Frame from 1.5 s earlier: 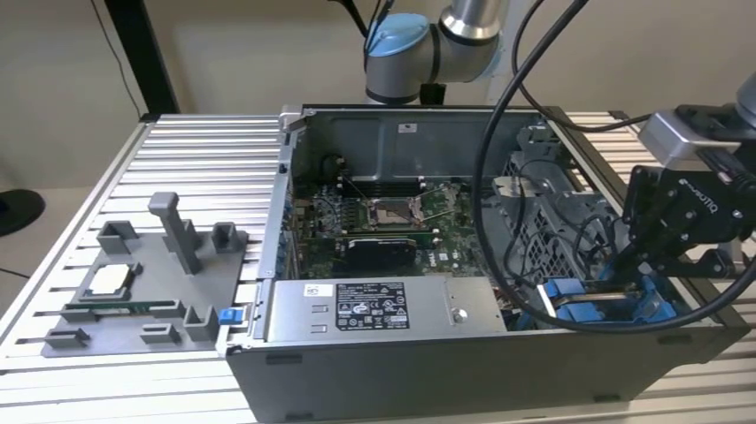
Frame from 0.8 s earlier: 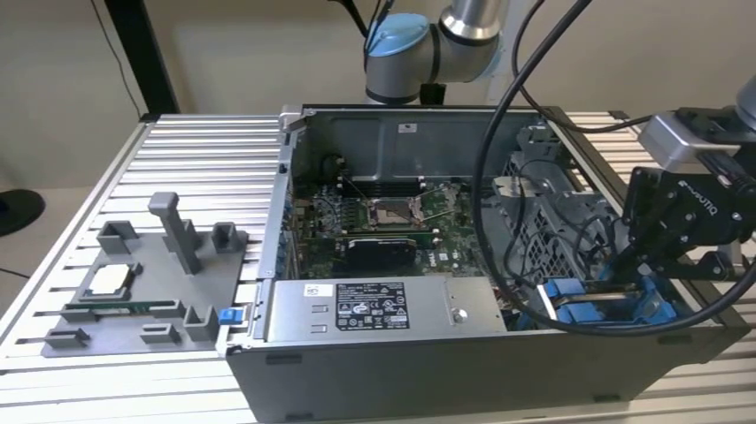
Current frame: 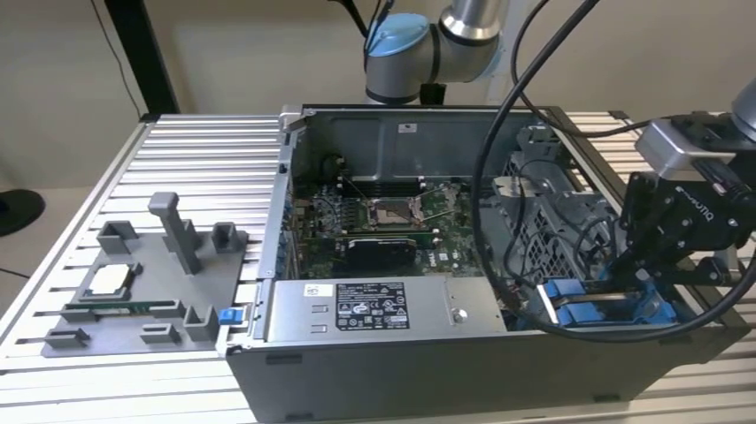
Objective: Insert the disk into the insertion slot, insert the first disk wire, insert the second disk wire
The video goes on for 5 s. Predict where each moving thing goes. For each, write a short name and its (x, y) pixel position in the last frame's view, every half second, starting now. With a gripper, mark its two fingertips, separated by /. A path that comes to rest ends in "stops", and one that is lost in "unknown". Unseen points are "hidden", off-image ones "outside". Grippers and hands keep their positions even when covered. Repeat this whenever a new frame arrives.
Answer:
blue disk cable: (612, 276) (615, 272) (619, 269) (622, 266) stops
gripper: (621, 278)/(621, 278) (610, 236)/(654, 306) (618, 224)/(665, 295) (626, 211)/(677, 283) (634, 199)/(688, 271) (637, 195)/(692, 267) (637, 195)/(692, 267) (637, 195)/(692, 267) (638, 193)/(694, 265) (642, 187)/(699, 260) (644, 184)/(703, 257)

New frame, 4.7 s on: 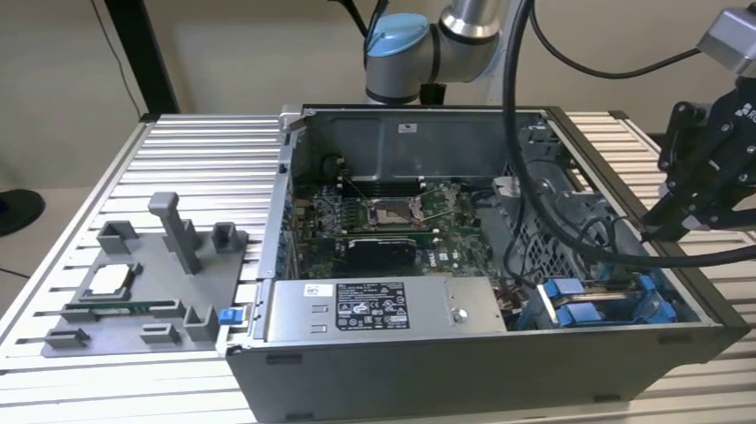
gripper: (643, 186)/(701, 258) (644, 184)/(703, 257) (644, 184)/(703, 256) (647, 184)/(706, 256) (650, 184)/(709, 256) (650, 184)/(709, 256) (651, 181)/(712, 253) (654, 176)/(716, 249) (657, 173)/(720, 245) stops

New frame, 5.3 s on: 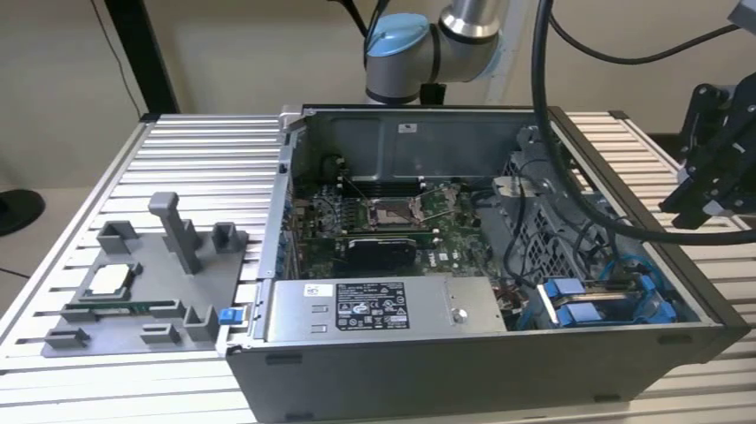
gripper: (660, 172)/(723, 244) (663, 172)/(727, 244) (662, 171)/(726, 243) (659, 174)/(722, 245) (655, 180)/(720, 251) (652, 185)/(718, 255) (653, 187)/(720, 257) (653, 189)/(722, 258) (650, 190)/(717, 259) (645, 190)/(710, 259) (641, 189)/(703, 258)

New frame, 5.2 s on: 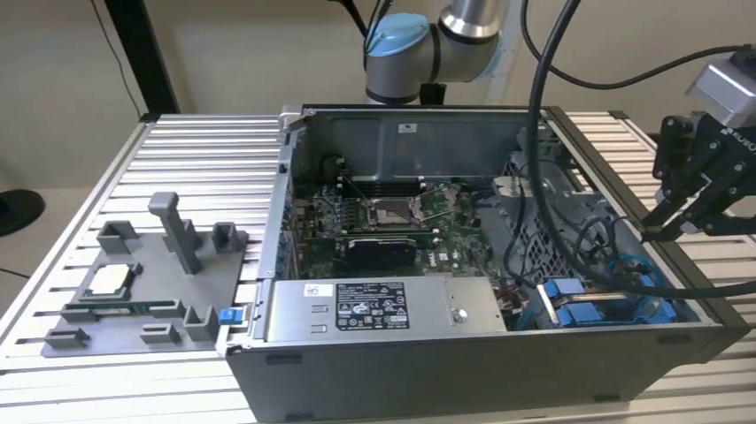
gripper: (640, 188)/(700, 257) (637, 189)/(696, 257) (635, 188)/(692, 257) (651, 226)/(651, 226) (650, 226)/(650, 226) (651, 223)/(651, 223) (657, 211)/(657, 211) (655, 213)/(655, 213) (656, 214)/(656, 214) (638, 174)/(697, 246) (636, 181)/(696, 251)

